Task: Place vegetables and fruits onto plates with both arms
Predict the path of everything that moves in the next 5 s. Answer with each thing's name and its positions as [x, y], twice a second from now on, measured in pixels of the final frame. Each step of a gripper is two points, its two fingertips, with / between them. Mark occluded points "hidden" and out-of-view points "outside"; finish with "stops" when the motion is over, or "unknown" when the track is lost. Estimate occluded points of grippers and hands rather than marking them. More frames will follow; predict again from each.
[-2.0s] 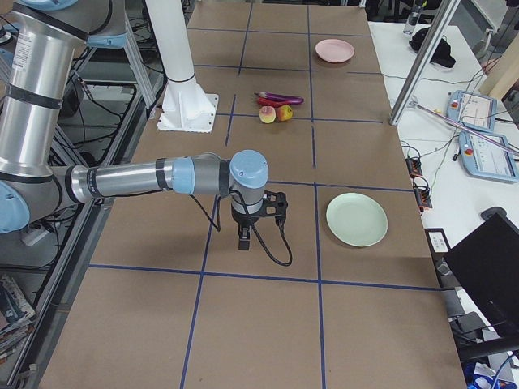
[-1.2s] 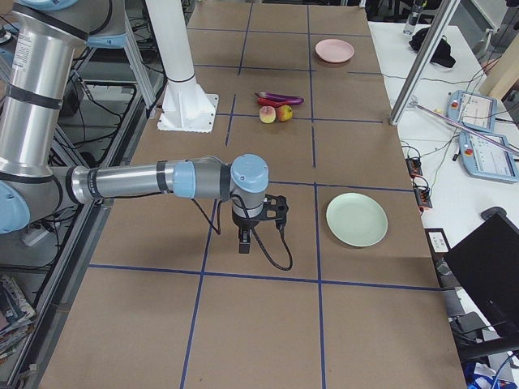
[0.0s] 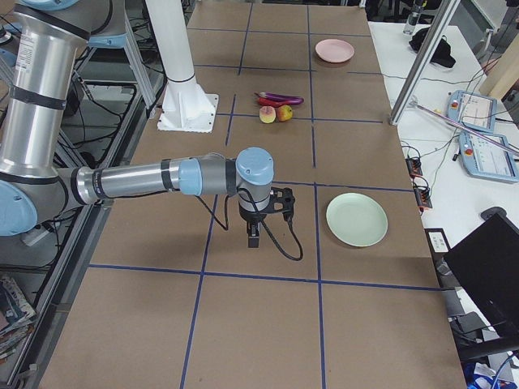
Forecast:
yellow-pink peach: [268, 114] hidden hidden hidden [268, 114] [268, 114] [268, 114] [268, 113] [270, 110] [293, 134] [329, 176]
robot's right gripper: [253, 217]/[253, 243] [273, 187]/[274, 211] [286, 137]/[284, 157] [272, 106]/[270, 123] [271, 96]/[268, 110] [272, 99]/[269, 112] [270, 109]/[267, 121] [267, 110]/[265, 119] [263, 101]/[261, 111] [297, 129]/[297, 139] [345, 182]/[348, 194]

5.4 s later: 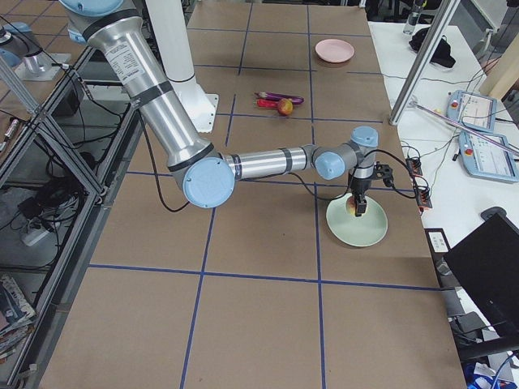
yellow-pink peach: [354, 206] [352, 205] [349, 203] [346, 203] [344, 204] stops
purple eggplant: [281, 98] [281, 98] [281, 98] [281, 98] [281, 98] [281, 98] [291, 87] [312, 64] [329, 46] [334, 45] [338, 45]
robot's left gripper: outside [284, 4]/[283, 9] [288, 28]/[286, 32] [281, 62]/[276, 67] [270, 87]/[264, 93] [267, 93]/[262, 98] [266, 95]/[264, 97] [292, 73]/[291, 75] [314, 48]/[314, 51] [322, 44]/[322, 47] [325, 38]/[326, 48]
robot's right gripper: [354, 202]/[358, 215] [358, 197]/[363, 217] [347, 181]/[350, 204] [331, 158]/[333, 182] [321, 141]/[321, 164] [312, 123]/[311, 144] [304, 112]/[302, 131] [298, 105]/[295, 123] [293, 98]/[288, 115] [288, 96]/[282, 112] [288, 92]/[284, 107]

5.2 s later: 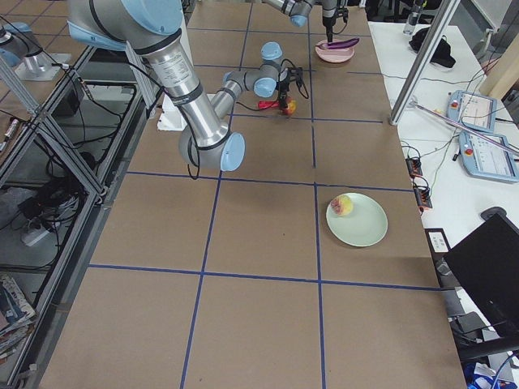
red-yellow pomegranate: [288, 106] [288, 106] [289, 106] [290, 105] [309, 117] [343, 140] [361, 167] [364, 199] [366, 226] [365, 229] [365, 231]
red chili pepper: [273, 105] [273, 105] [273, 105] [273, 105] [273, 104] [273, 103] [273, 103] [273, 103] [275, 101] [285, 92] [295, 83]
robot's left gripper: [326, 37]/[327, 47] [327, 37]/[328, 47] [328, 35]/[329, 45] [327, 35]/[328, 43] [310, 57]/[311, 64] [286, 84]/[288, 90] [270, 95]/[271, 105] [266, 98]/[266, 108] [265, 99]/[265, 109] [261, 103]/[261, 109] [268, 99]/[269, 102]
robot's right gripper: [287, 92]/[286, 107] [285, 95]/[288, 108] [286, 99]/[291, 111] [287, 100]/[291, 110] [300, 99]/[304, 109] [344, 122]/[345, 135] [374, 161]/[375, 175] [377, 207]/[378, 220] [367, 217]/[368, 230] [370, 206]/[373, 224] [366, 187]/[368, 208]

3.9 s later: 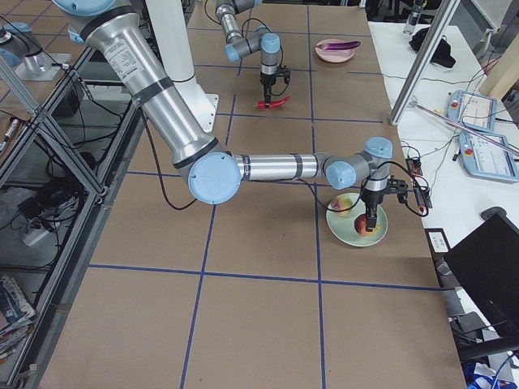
red chili pepper: [273, 103] [283, 94] [293, 85] [304, 75] [323, 58] [340, 42] [339, 47] [339, 51] stops
robot's left gripper: [265, 99]/[266, 109] [262, 102]/[262, 110] [265, 102]/[265, 105] [293, 76]/[294, 79] [320, 50]/[320, 52] [328, 44]/[328, 47] [331, 41]/[331, 51] [327, 29]/[326, 38] [321, 1]/[318, 8] outside outside
robot's right gripper: [368, 217]/[369, 230] [369, 208]/[371, 226] [371, 189]/[374, 209] [326, 190]/[326, 213] [292, 197]/[290, 221] [283, 198]/[281, 222] [281, 193]/[278, 218] [283, 201]/[280, 226] [279, 228]/[279, 255] [274, 239]/[272, 268] [268, 237]/[267, 265]

